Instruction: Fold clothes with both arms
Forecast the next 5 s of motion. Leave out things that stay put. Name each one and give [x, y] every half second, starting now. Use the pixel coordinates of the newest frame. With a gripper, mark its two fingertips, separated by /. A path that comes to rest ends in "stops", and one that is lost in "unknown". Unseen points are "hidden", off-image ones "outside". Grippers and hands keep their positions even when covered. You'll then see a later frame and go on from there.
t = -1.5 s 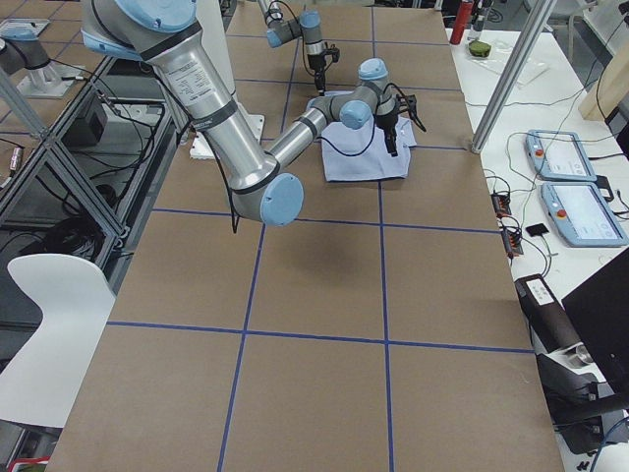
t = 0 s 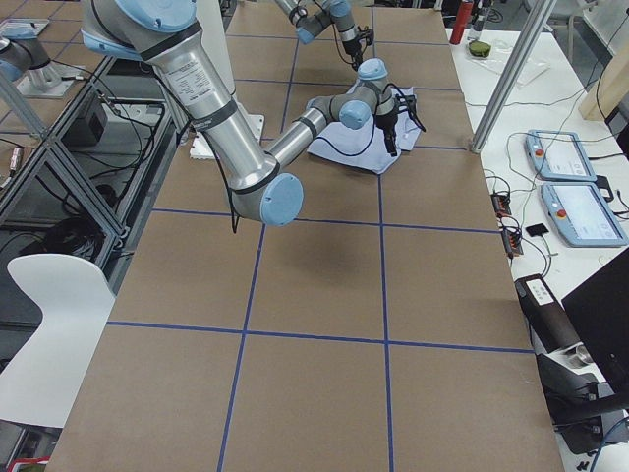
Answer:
light blue shirt: [365, 129] [386, 118] [390, 117] [393, 118] stops
robot's left gripper: [368, 77]/[368, 77] [411, 77]/[411, 77] [434, 83]/[434, 83] [425, 71]/[422, 79] [420, 66]/[415, 76] stops
robot's right gripper: [393, 138]/[394, 156] [392, 137]/[394, 155] [390, 133]/[391, 151] [380, 125]/[377, 142] [358, 131]/[348, 147] [350, 135]/[339, 149] [351, 138]/[341, 152] [351, 139]/[342, 151] [350, 140]/[342, 151] [348, 142]/[344, 148] [348, 134]/[347, 134]

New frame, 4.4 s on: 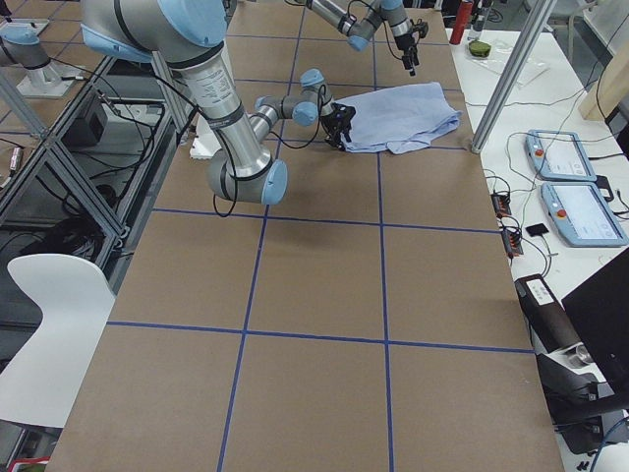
light blue shirt: [394, 118] [396, 117] [397, 117] [397, 117] [397, 117] [397, 117] [397, 117] [397, 117] [393, 118] [373, 121] [354, 124]
robot's left gripper: [416, 67]/[412, 77] [416, 66]/[412, 76] [393, 66]/[391, 71] [350, 83]/[349, 86] [334, 98]/[335, 101] [328, 104]/[330, 106] [323, 107]/[325, 109] [323, 107]/[325, 109] [325, 109]/[325, 109] [322, 99]/[322, 99] [305, 70]/[305, 70]
robot's right gripper: [348, 142]/[343, 149] [348, 135]/[347, 136] [349, 130]/[348, 131] [349, 129]/[349, 130] [349, 128]/[349, 129] [350, 129]/[349, 129] [350, 129]/[349, 129] [350, 129]/[349, 129] [351, 129]/[350, 129] [345, 129]/[345, 130] [318, 110]/[317, 110]

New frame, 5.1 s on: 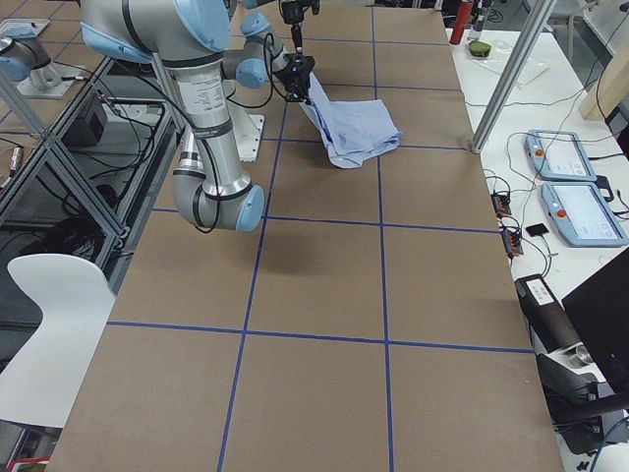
light blue shirt: [349, 125] [344, 127] [347, 127] [352, 127] [356, 127] [358, 127] stops
robot's left gripper: [301, 63]/[301, 63] [303, 59]/[303, 59] [327, 70]/[327, 70] [354, 78]/[354, 78] [375, 87]/[375, 87] [383, 91]/[383, 91] [385, 88]/[387, 91] [391, 61]/[391, 71] [385, 24]/[380, 35] outside outside
robot's right gripper: [311, 105]/[311, 105] [311, 101]/[310, 102] [335, 102]/[335, 103] [368, 107]/[368, 108] [382, 119]/[381, 120] [383, 128]/[383, 128] [387, 124]/[385, 130] [395, 112]/[390, 128] [394, 136]/[396, 155] [388, 194]/[397, 218] [336, 268]/[345, 300]

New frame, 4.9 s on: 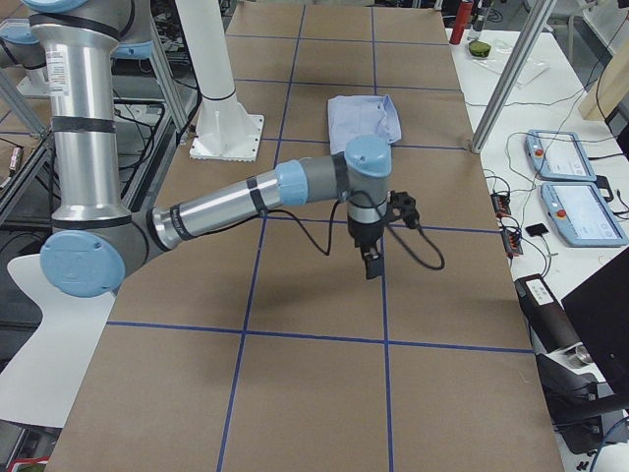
robot's right gripper: [354, 253]/[365, 283] [327, 284]/[328, 317] [329, 282]/[331, 314] [316, 281]/[320, 313] [300, 301]/[302, 334] [300, 304]/[301, 337] [301, 302]/[303, 335] [305, 301]/[309, 334] [306, 300]/[311, 333] [304, 302]/[308, 336] [303, 304]/[306, 337]

